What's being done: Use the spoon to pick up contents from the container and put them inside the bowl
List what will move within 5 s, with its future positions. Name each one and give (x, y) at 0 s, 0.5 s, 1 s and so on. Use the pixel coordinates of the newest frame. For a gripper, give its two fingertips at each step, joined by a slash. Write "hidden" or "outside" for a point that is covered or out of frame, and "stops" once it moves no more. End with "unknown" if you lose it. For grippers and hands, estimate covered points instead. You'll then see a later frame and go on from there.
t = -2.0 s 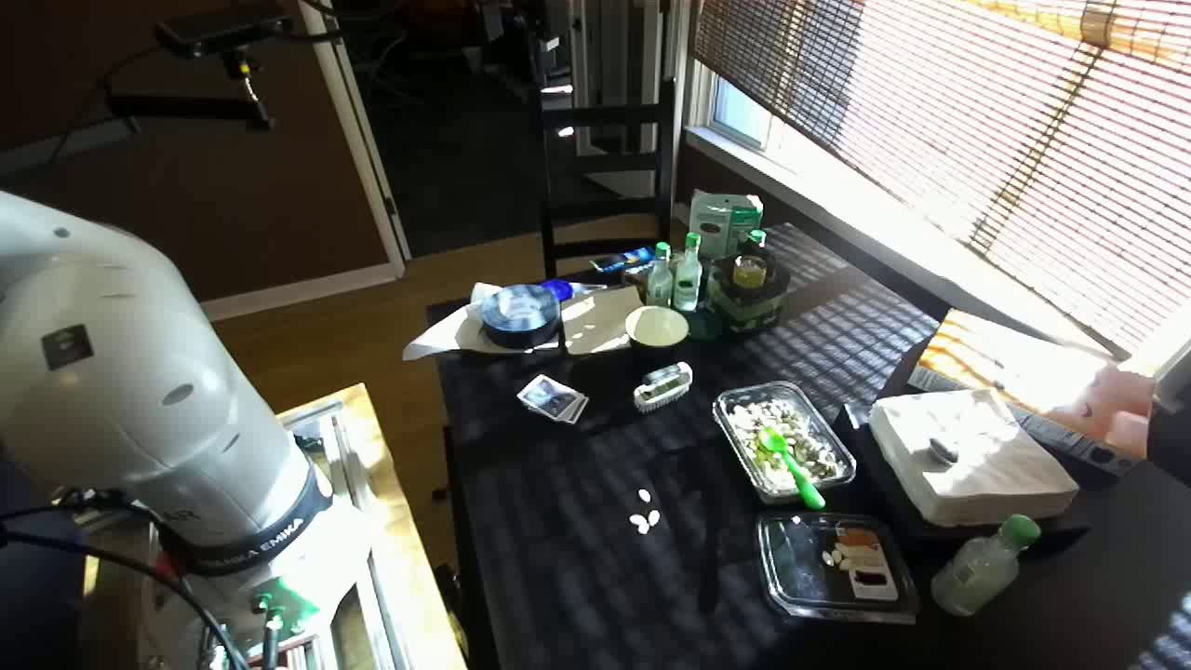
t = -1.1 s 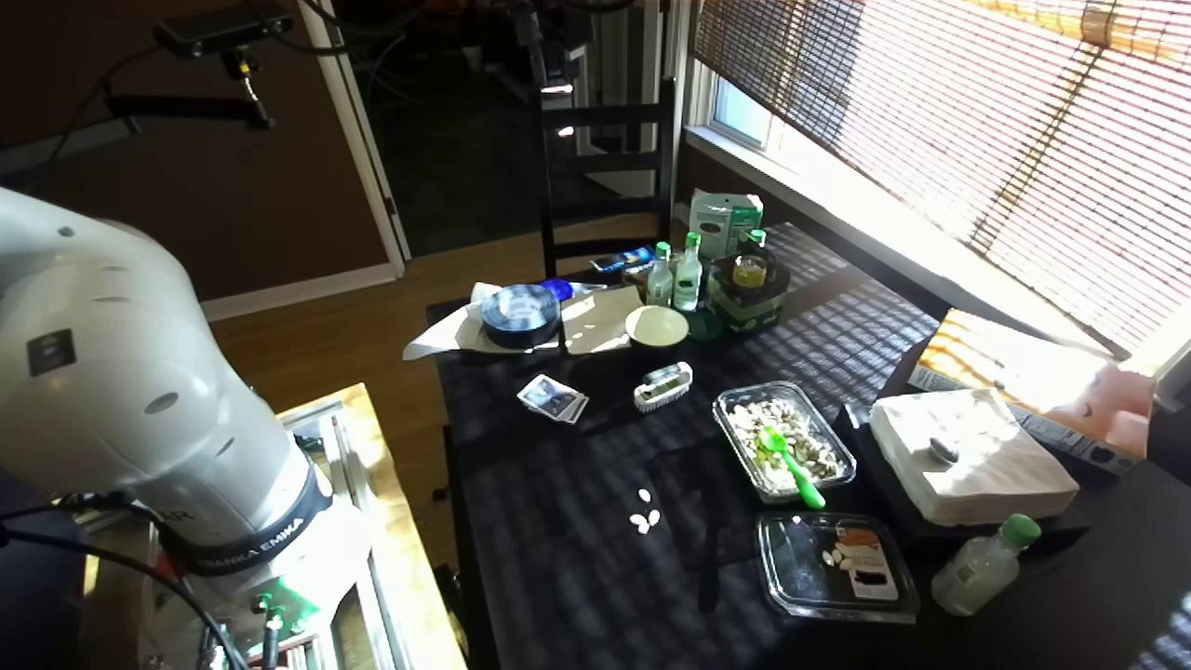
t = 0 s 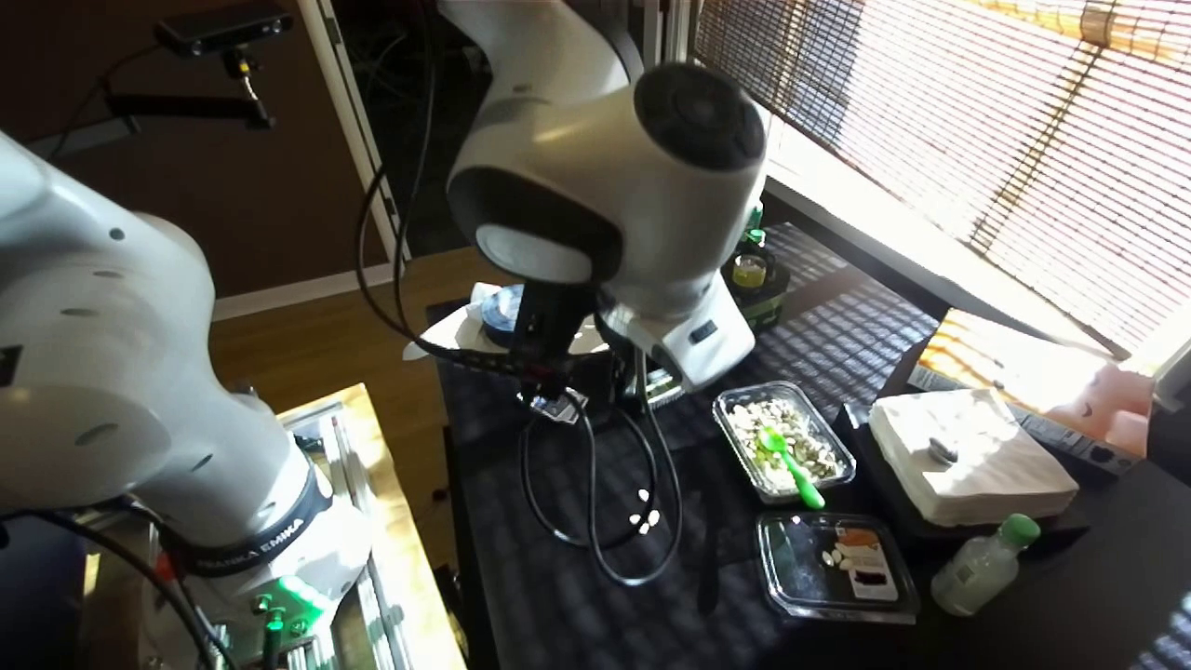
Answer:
gripper: (622, 408)/(630, 339) (627, 413)/(640, 344) (699, 459)/(737, 393) (717, 493)/(758, 430) (727, 465)/(771, 406) (728, 487)/(765, 430) (749, 486)/(781, 427) (777, 501)/(793, 439) (787, 507)/(801, 445) stops

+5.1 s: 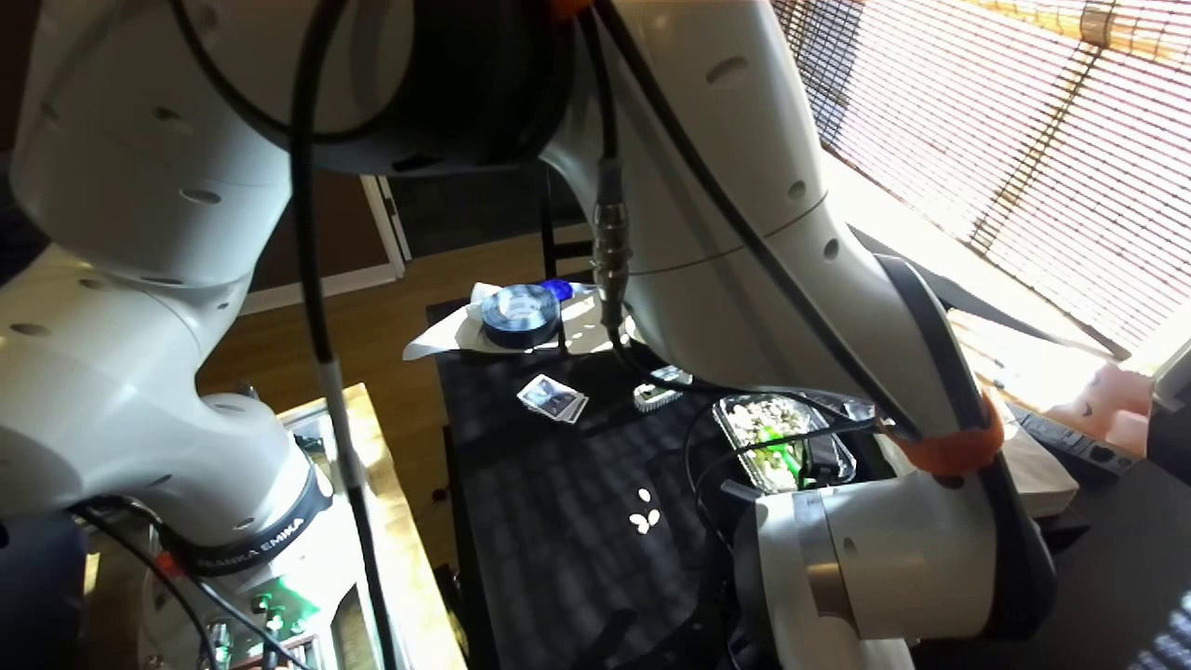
green plastic spoon: (793, 467) (793, 467) (804, 467) (817, 467) (824, 470) (819, 476) hidden hidden hidden hidden hidden
clear container of pistachios: (783, 443) (783, 443) (783, 443) (783, 443) (783, 443) (783, 443) (783, 441) (783, 441) (785, 442) (780, 439) (758, 421)
gripper: (792, 503)/(803, 446) (803, 497)/(812, 454) (806, 481)/(809, 470) (813, 480)/(815, 473) (852, 495)/(852, 487) (826, 480)/(823, 472) (825, 469)/(822, 461) (824, 474)/(821, 466) (834, 484)/(831, 476) (841, 488)/(837, 480) (799, 448)/(795, 441)

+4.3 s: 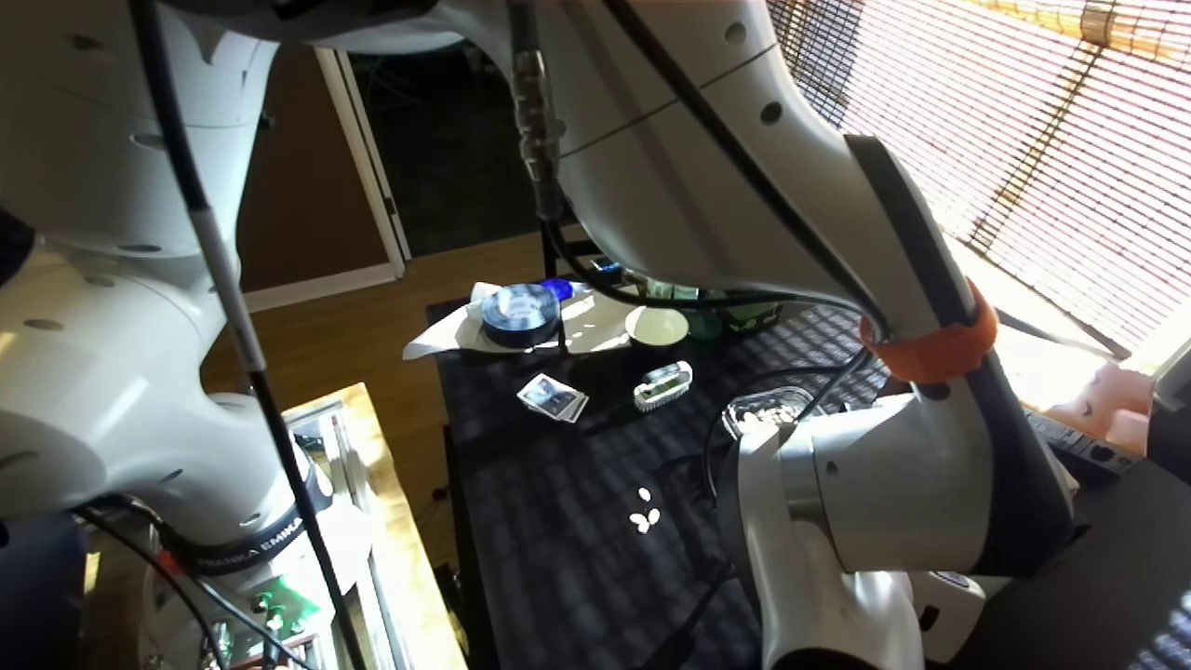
green plastic spoon: hidden hidden hidden (742, 414) (728, 398) (714, 386) (700, 377) (707, 376) (714, 366) (710, 352) (705, 342)
clear container of pistachios: (787, 445) (765, 427) (743, 409) (721, 392) (705, 381) (691, 373) (676, 369) stops
clear plastic lid with label: hidden hidden hidden (835, 566) (832, 561) (828, 553) (826, 548) (826, 547) (826, 547) (824, 533) (824, 523)
pale green bowl: (655, 331) (655, 331) (655, 331) (655, 331) (649, 324) (641, 317) (632, 311) stops
white scrub brush: (663, 387) (658, 387) (654, 387) (649, 387) (645, 387) (641, 388) stops
gripper: (844, 491)/(840, 483) (814, 463)/(810, 455) (770, 430)/(767, 423) (748, 417)/(746, 411) (737, 406)/(736, 400) (726, 393)/(725, 387) (710, 385)/(710, 380) (711, 382)/(712, 377) (713, 373)/(714, 368) (713, 348)/(713, 342) (712, 349)/(712, 343)

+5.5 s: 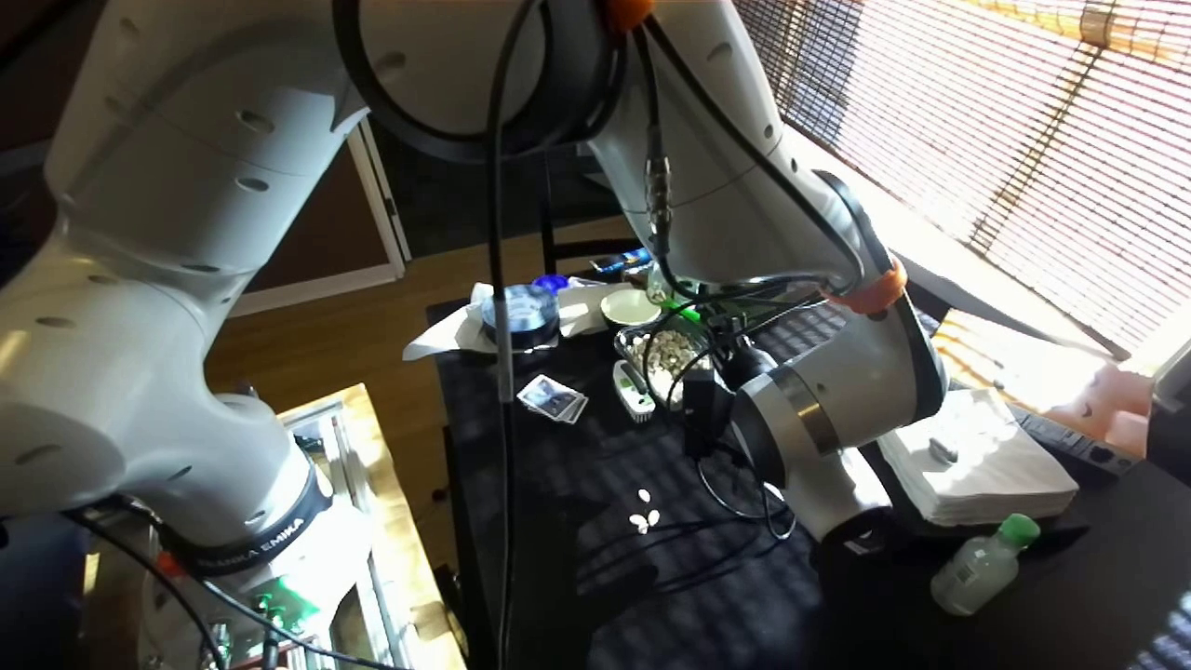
green plastic spoon: (694, 322) (671, 309) (666, 309) (661, 305) (661, 305) (664, 305) (663, 305) (660, 300) (666, 298) hidden hidden
gripper: (701, 325)/(701, 320) (688, 321)/(688, 315) (686, 314)/(686, 308) (686, 304)/(686, 299) (683, 306)/(682, 301) (679, 305)/(678, 300) (676, 305)/(673, 300) (670, 295)/(666, 292) (678, 286)/(673, 283) (709, 309)/(705, 304) (740, 355)/(737, 350)

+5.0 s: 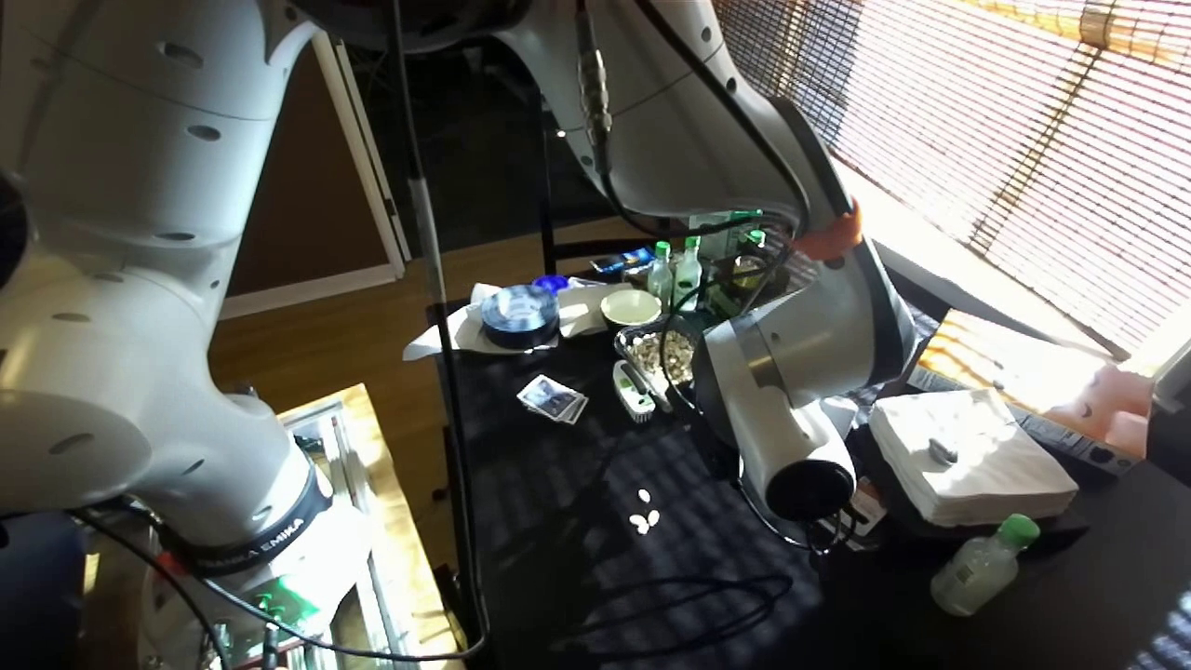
green plastic spoon: hidden hidden hidden hidden hidden (704, 351) (707, 347) (703, 338) (690, 324) (677, 310) (665, 299)
gripper: (740, 355)/(737, 350) (749, 387)/(745, 381) (727, 368)/(723, 363) (700, 357)/(697, 352) (701, 359)/(699, 353) (703, 355)/(703, 350) (704, 348)/(705, 343) (706, 340)/(706, 335) (693, 318)/(693, 313) (687, 313)/(687, 307) (677, 311)/(677, 305)

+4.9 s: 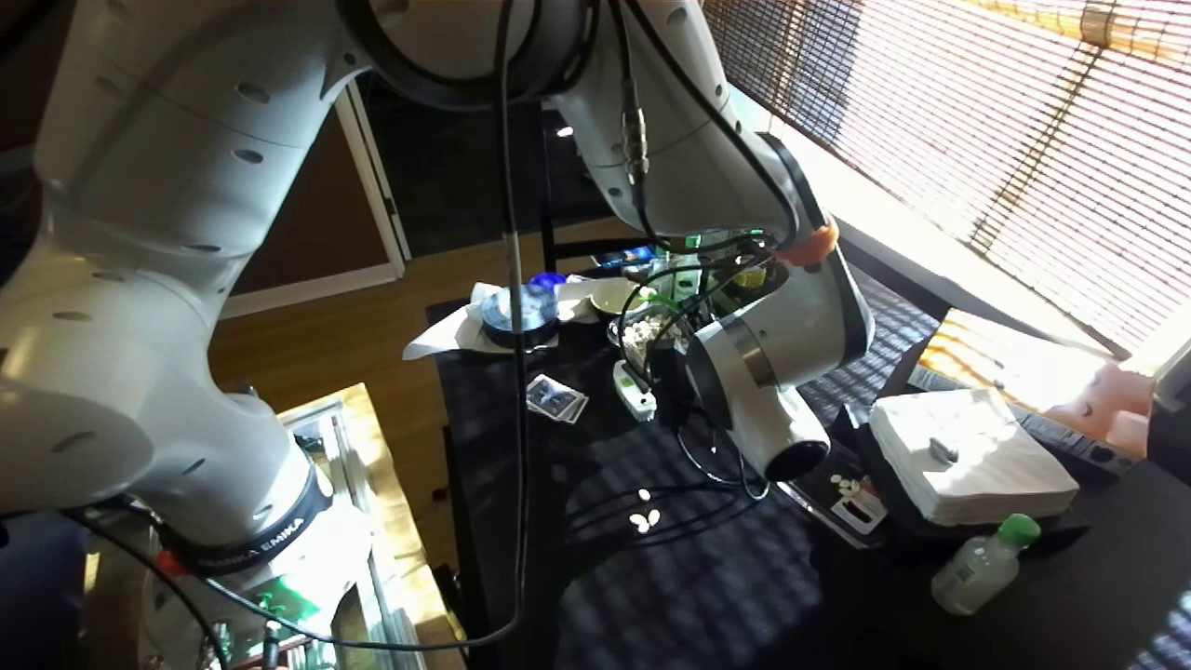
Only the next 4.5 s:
green plastic spoon: (668, 301) (657, 293) (651, 281) (651, 274) (666, 289) hidden hidden hidden hidden hidden
clear container of pistachios: (666, 352) (666, 352) (666, 352) (666, 352) (666, 352) (666, 352) (668, 352) (710, 368) (736, 378) (739, 380)
gripper: (680, 312)/(680, 307) (669, 296)/(667, 291) (663, 274)/(659, 270) (659, 265)/(654, 262) (680, 278)/(675, 275) (709, 340)/(706, 335) (709, 358)/(707, 353) (767, 378)/(763, 372) (782, 398)/(776, 386) (824, 443)/(804, 398)

